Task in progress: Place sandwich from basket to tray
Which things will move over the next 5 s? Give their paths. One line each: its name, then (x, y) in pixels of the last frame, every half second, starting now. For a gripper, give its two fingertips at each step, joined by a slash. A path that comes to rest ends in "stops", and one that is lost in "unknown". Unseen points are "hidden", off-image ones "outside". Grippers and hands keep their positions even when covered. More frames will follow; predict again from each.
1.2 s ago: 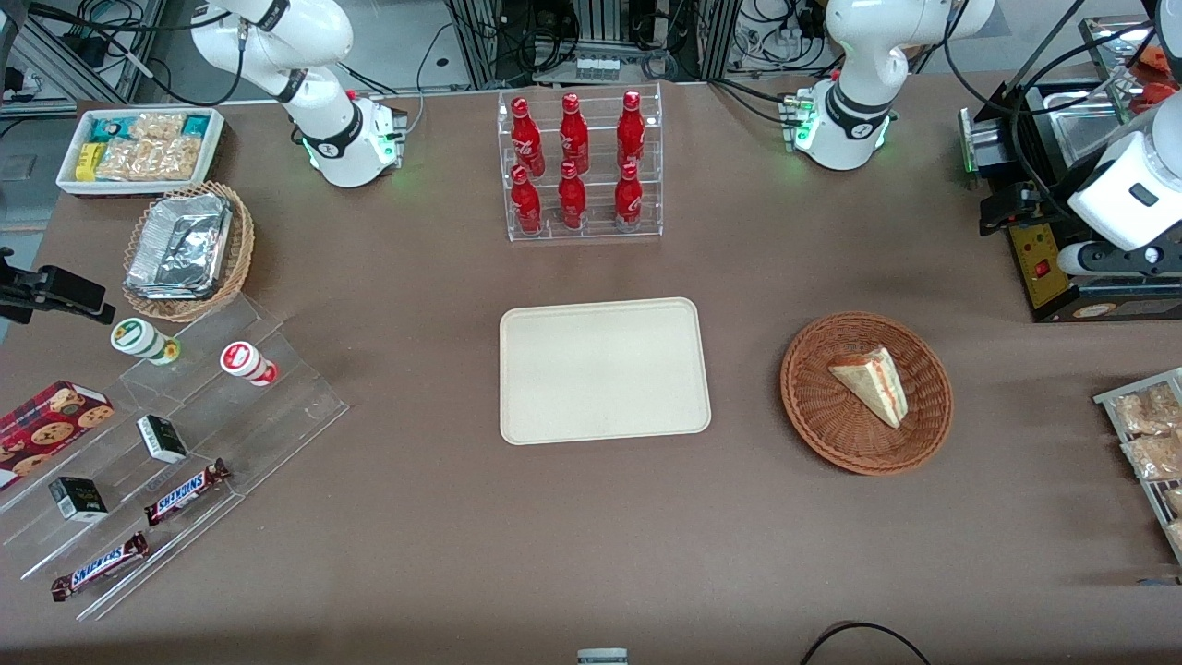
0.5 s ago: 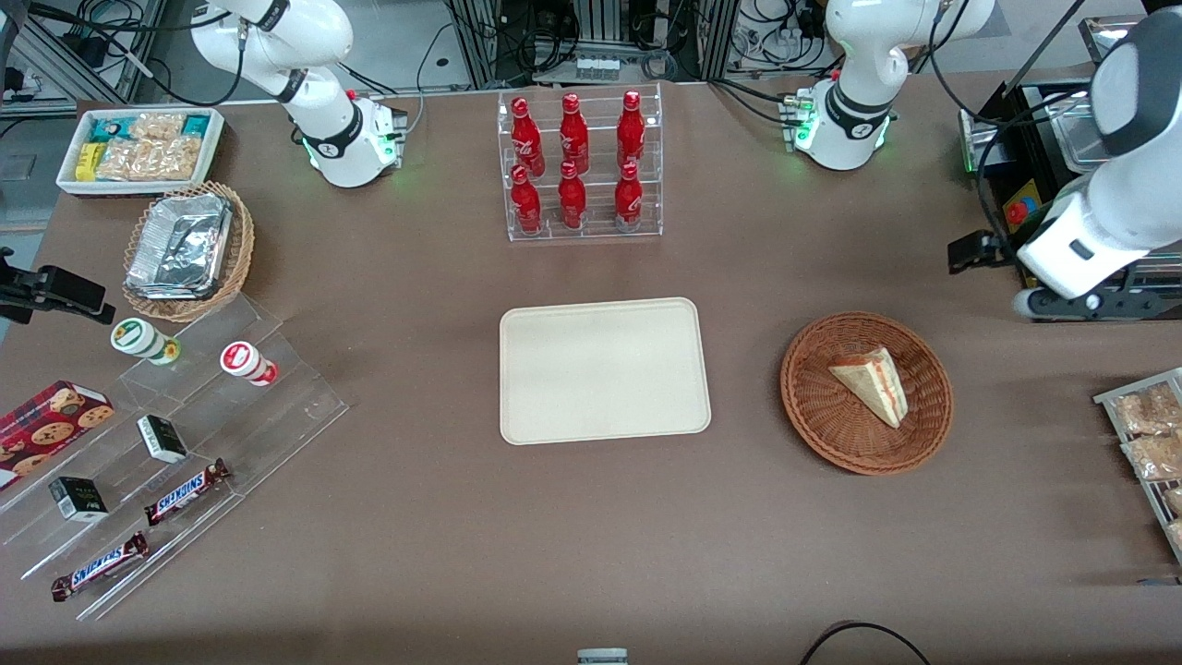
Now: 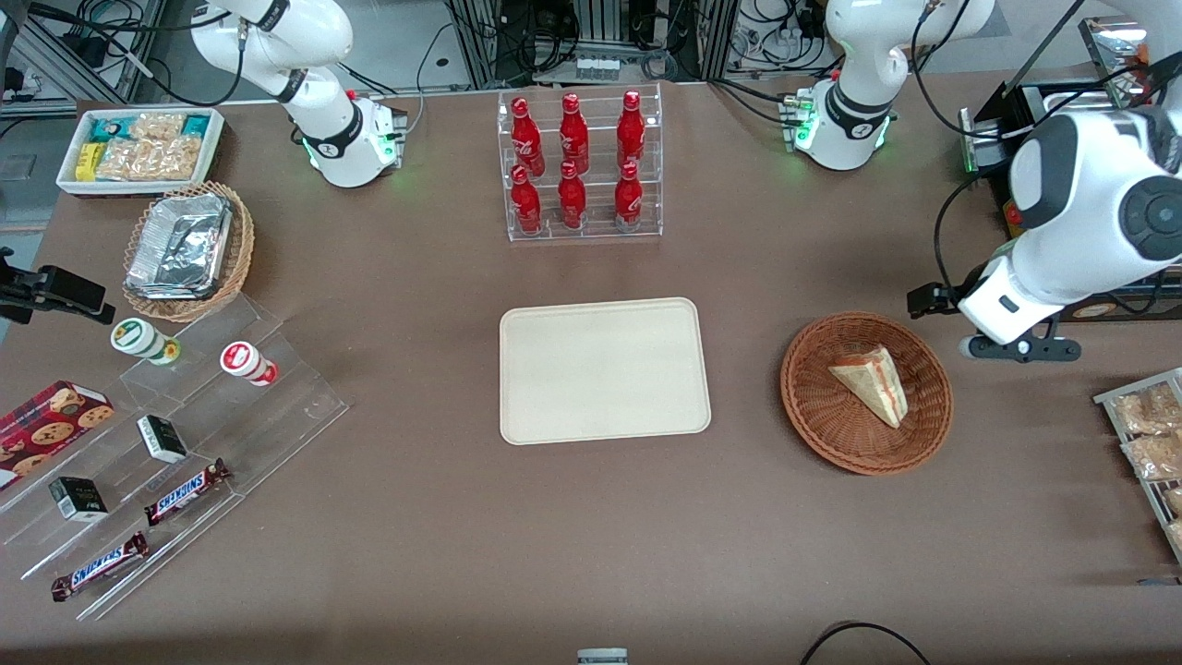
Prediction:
triangular sandwich: (872, 382) (872, 382) (872, 382) (872, 382) (872, 382) (872, 382) (872, 382) (841, 384) (783, 386) (725, 389) (666, 382)
gripper: (915, 314)/(976, 315) (892, 344)/(948, 342) (885, 361)/(932, 338) (880, 378)/(916, 342) (874, 384)/(907, 348) (862, 385)/(893, 350) (861, 379)/(881, 355) (857, 369)/(866, 361) (814, 360)/(822, 355) (727, 358)/(736, 355) (635, 350)/(644, 347)

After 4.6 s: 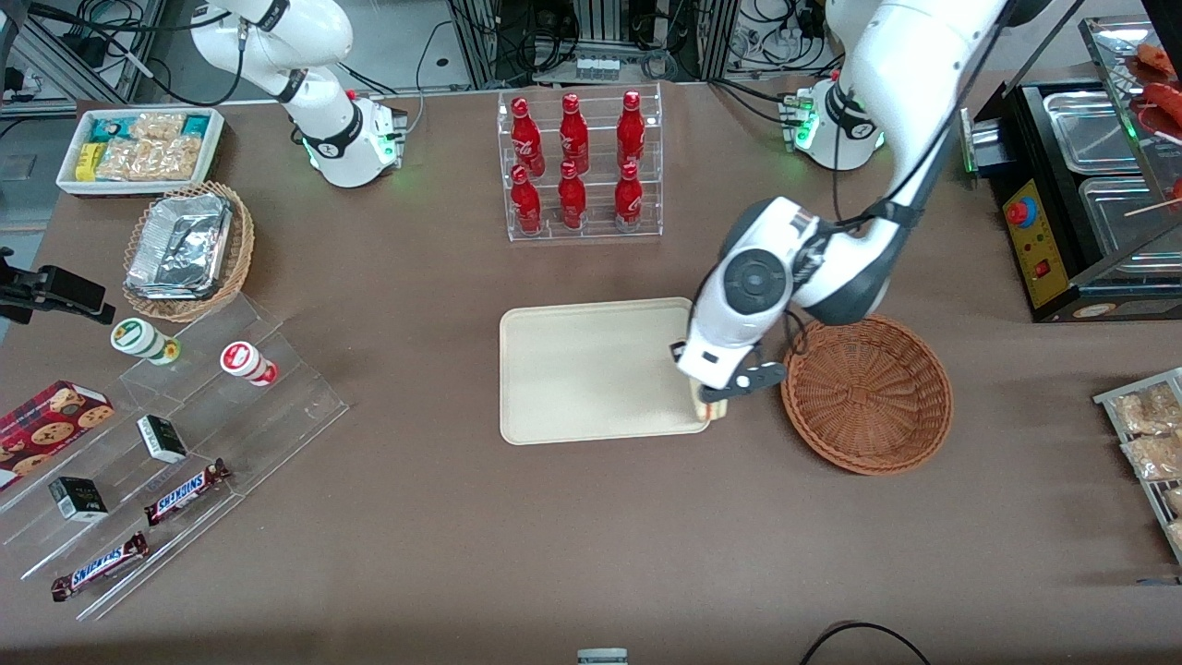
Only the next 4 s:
triangular sandwich: (709, 390) (651, 379) (605, 371) stops
gripper: (702, 357)/(711, 354) (619, 348)/(627, 346) (597, 344)/(605, 341) (599, 344)/(606, 342) (585, 357)/(621, 346) (586, 359)/(636, 343) (661, 375)/(717, 361) (767, 373)/(828, 365) (866, 316)/(934, 319)

